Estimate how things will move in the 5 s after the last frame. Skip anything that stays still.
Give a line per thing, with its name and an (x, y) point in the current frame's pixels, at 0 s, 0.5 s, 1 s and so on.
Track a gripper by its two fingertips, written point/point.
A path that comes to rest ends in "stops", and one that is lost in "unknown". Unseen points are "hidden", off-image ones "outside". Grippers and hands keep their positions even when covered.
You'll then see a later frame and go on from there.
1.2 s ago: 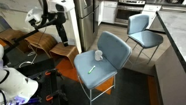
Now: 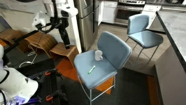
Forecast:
white mug: (99, 55) (99, 55) (99, 55) (99, 55) (99, 55) (99, 55) (99, 55) (99, 55) (99, 55) (101, 57) (102, 61)
gripper: (69, 48)/(65, 40) (83, 51)/(79, 44) (91, 51)/(89, 45) (92, 51)/(93, 46) (93, 55)/(96, 49) (95, 57)/(98, 52) (95, 58)/(98, 53) (96, 58)/(98, 55) (97, 57)/(97, 56) (99, 59)/(99, 58) (100, 62)/(100, 61)

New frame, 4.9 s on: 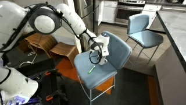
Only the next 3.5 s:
white mug: (102, 60) (101, 64) (101, 65) stops
gripper: (100, 61)/(100, 60) (99, 65)/(99, 64) (99, 67)/(99, 67) (99, 67)/(99, 66) (98, 67)/(99, 67) (99, 68)/(99, 67) (99, 68)/(101, 63) (100, 64)/(101, 57)

